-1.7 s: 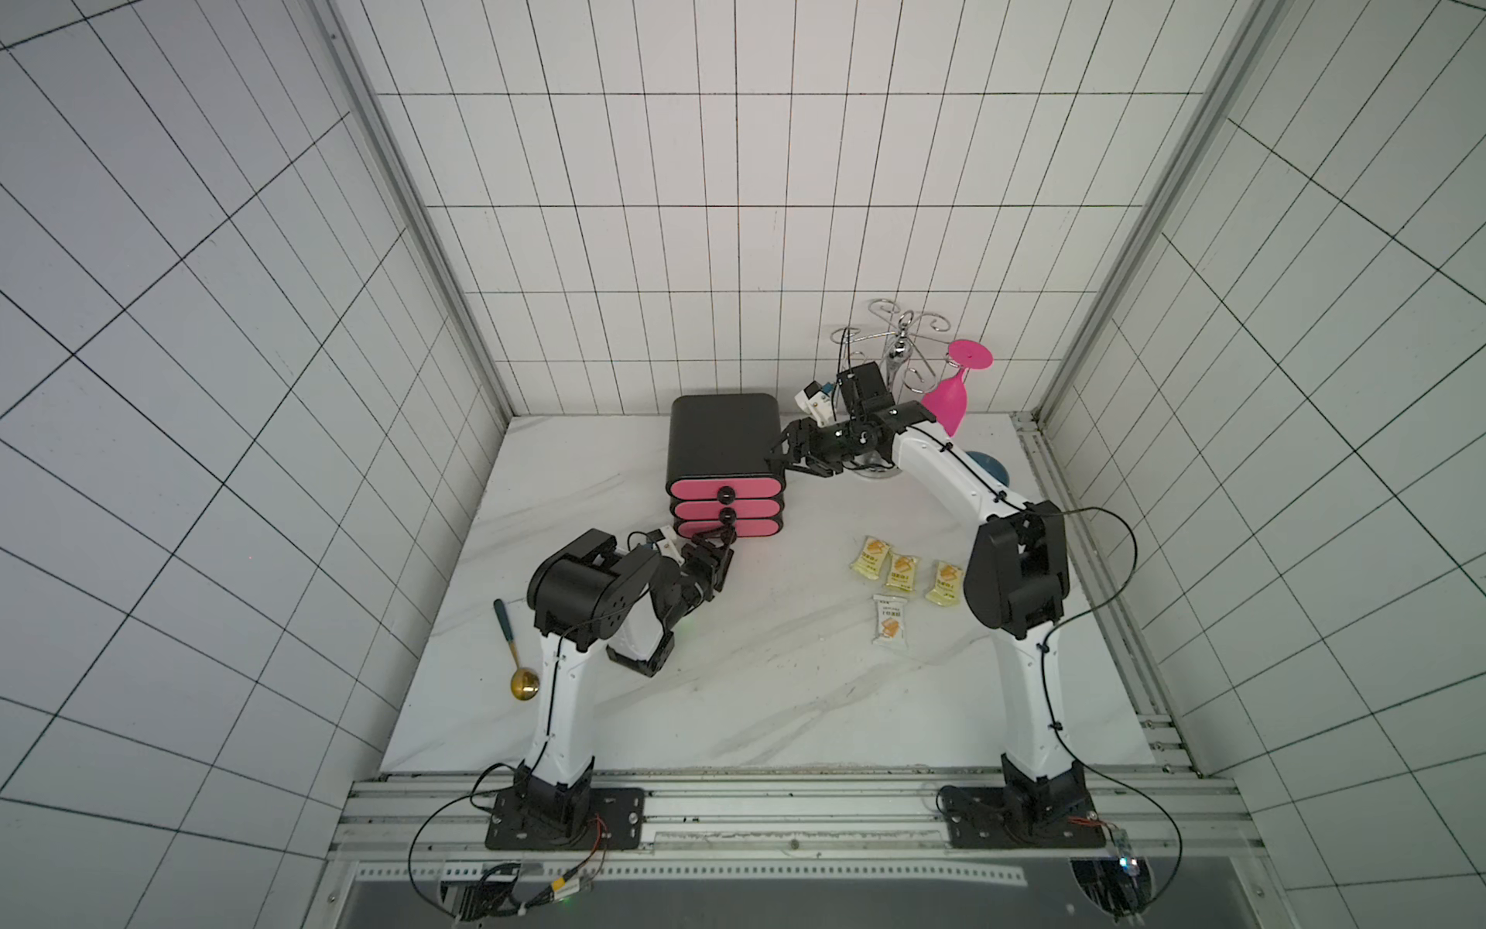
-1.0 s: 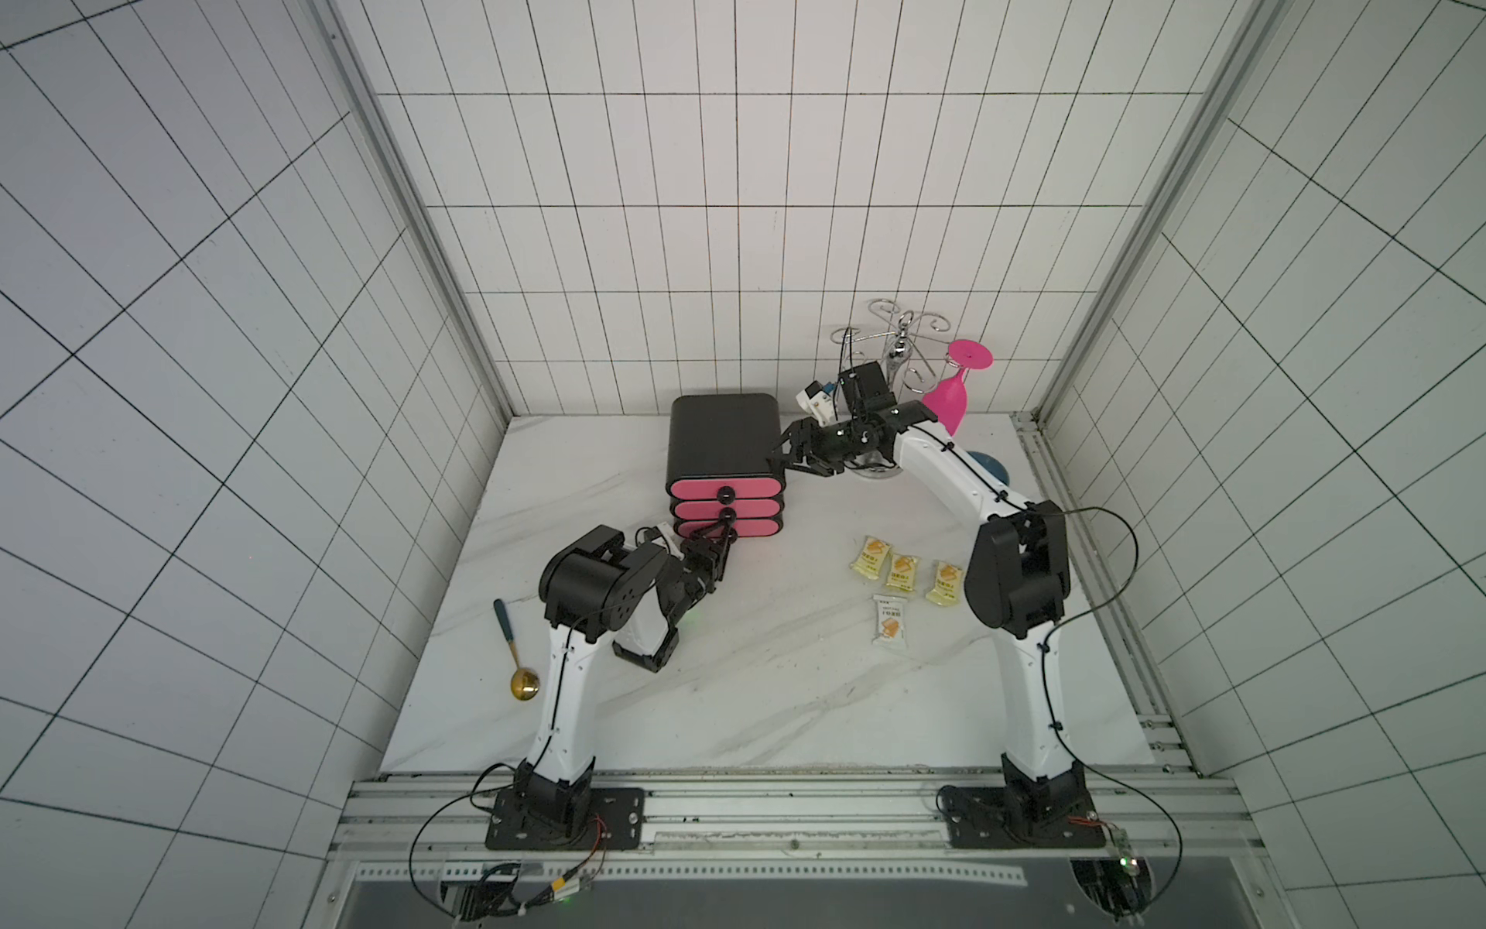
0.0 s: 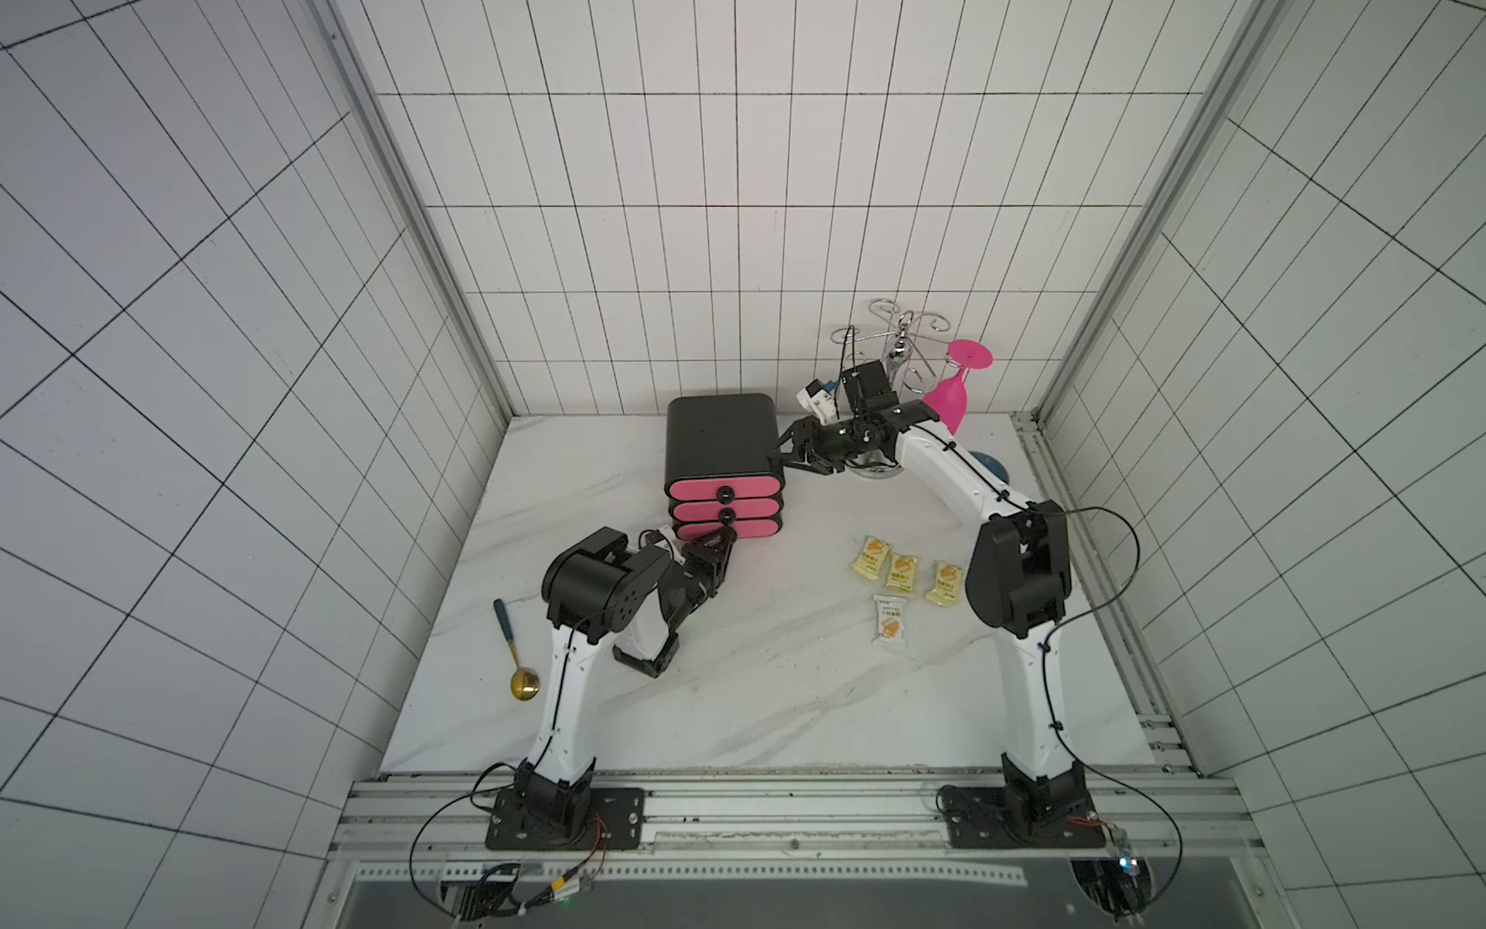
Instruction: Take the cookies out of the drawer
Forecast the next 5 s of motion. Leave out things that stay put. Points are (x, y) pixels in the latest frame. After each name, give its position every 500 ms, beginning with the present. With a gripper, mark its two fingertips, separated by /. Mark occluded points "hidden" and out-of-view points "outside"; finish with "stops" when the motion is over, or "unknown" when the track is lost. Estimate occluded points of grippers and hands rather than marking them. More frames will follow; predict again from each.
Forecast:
pink drawer with black knob: (727, 502) (732, 530) (738, 550) stops
robot's left gripper: (731, 542)/(732, 532) (739, 575)/(741, 564) (752, 604)/(755, 593) (752, 609)/(755, 598) (749, 617)/(754, 595) (727, 635)/(734, 599) (671, 610)/(711, 576) (649, 623)/(696, 595) (637, 631)/(683, 603) (627, 639)/(673, 610) (626, 640)/(672, 611)
robot's right gripper: (767, 455)/(782, 463) (768, 457)/(783, 465) (767, 457)/(782, 466) (767, 459)/(783, 467) (765, 460)/(787, 472) (793, 459)/(825, 468) (754, 574)/(793, 567) (751, 562)/(782, 556) (738, 560)/(767, 556) stops

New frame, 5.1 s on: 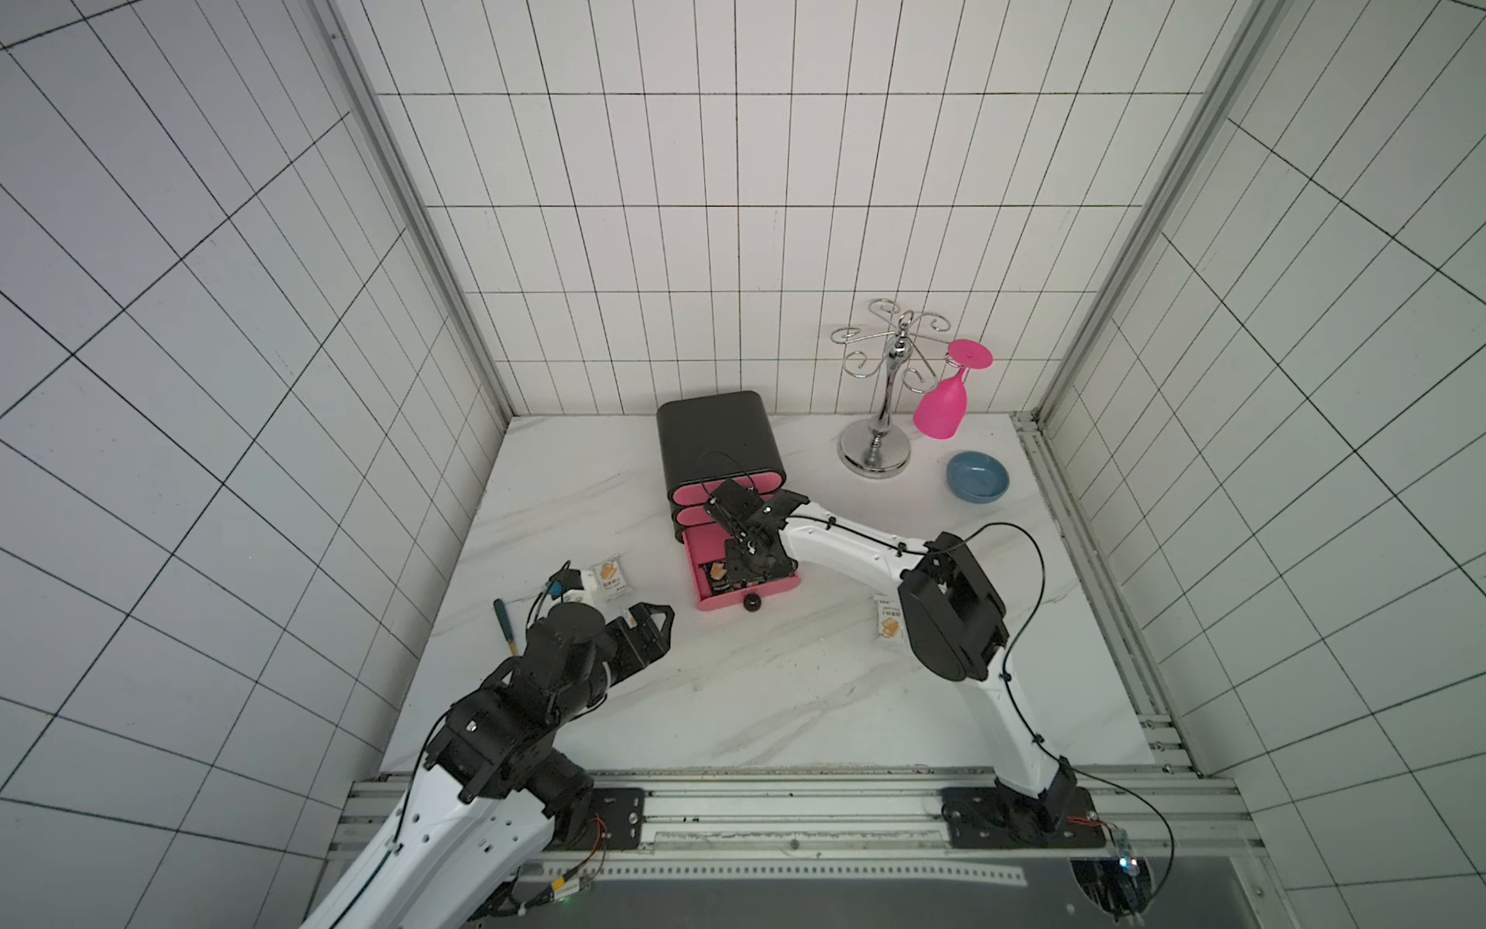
black cookie packet: (748, 571) (748, 569) (748, 567) (776, 546) (832, 540) stops
robot's left gripper: (625, 640)/(671, 612) (623, 644)/(670, 615) (623, 646)/(669, 617) (627, 644)/(673, 616) (655, 630)/(707, 604) (686, 603)/(737, 578) (704, 580)/(749, 561) (701, 587)/(738, 572) stops
robot's right gripper: (739, 570)/(768, 567) (736, 570)/(763, 569) (744, 566)/(756, 567) (766, 535)/(776, 538) (836, 521)/(845, 526) (833, 529)/(856, 543) (851, 504)/(877, 520) (853, 514)/(878, 531) stops

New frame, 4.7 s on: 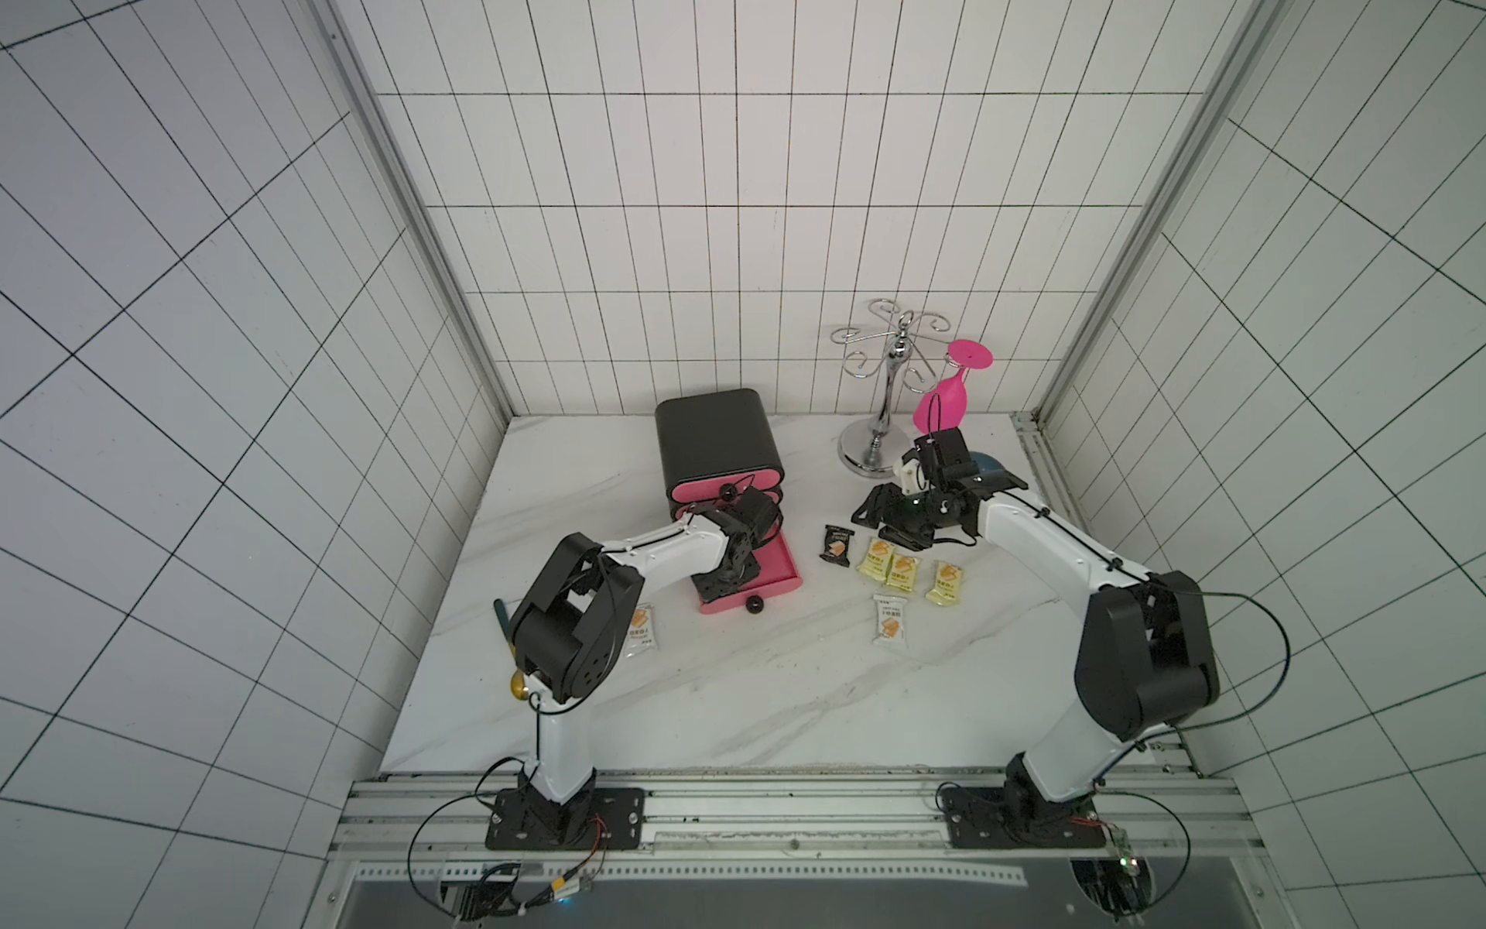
pink drawer with black knob: (745, 562) (744, 561) (743, 560) (743, 560) (743, 560) (743, 560) (743, 560) (742, 559) (734, 539) (725, 512) (721, 501)
black cookie packet: (720, 578) (722, 575) (724, 572) (687, 574) (645, 574) stops
robot's left gripper: (710, 589)/(735, 575) (713, 579)/(730, 570) (715, 565)/(732, 556) (679, 567)/(696, 557) (632, 557)/(647, 547) (621, 553)/(653, 533) (634, 393)/(671, 372) (699, 425)/(733, 412) (714, 446)/(744, 436) stops
robot's right gripper: (852, 519)/(879, 534) (853, 519)/(879, 534) (853, 519)/(878, 533) (853, 519)/(878, 533) (853, 517)/(878, 532) (845, 529)/(868, 546) (792, 595)/(792, 596) (760, 607)/(760, 608) (769, 581)/(769, 582) (746, 532)/(746, 533) (741, 517)/(741, 518)

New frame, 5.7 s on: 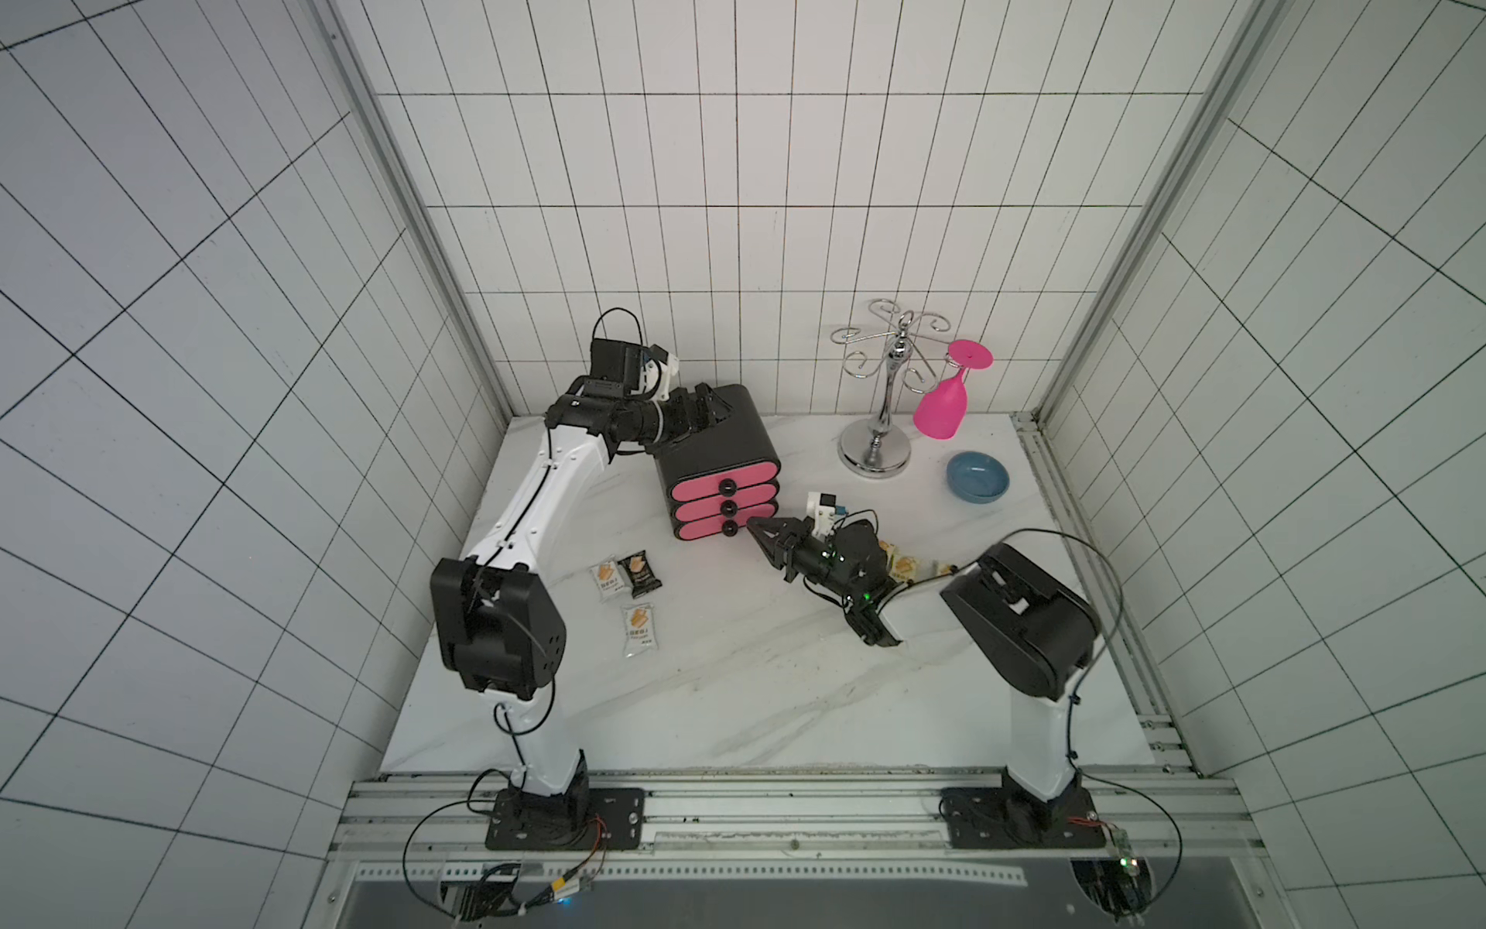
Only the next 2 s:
robot's left gripper: (697, 434)/(736, 412) (519, 466)/(571, 434) (524, 557)/(578, 532) (546, 545)/(599, 527) (543, 538)/(596, 519)
robot's right gripper: (748, 519)/(748, 524) (924, 485)/(981, 497) (994, 536)/(1060, 551) (983, 544)/(1039, 559) (983, 539)/(1039, 553)

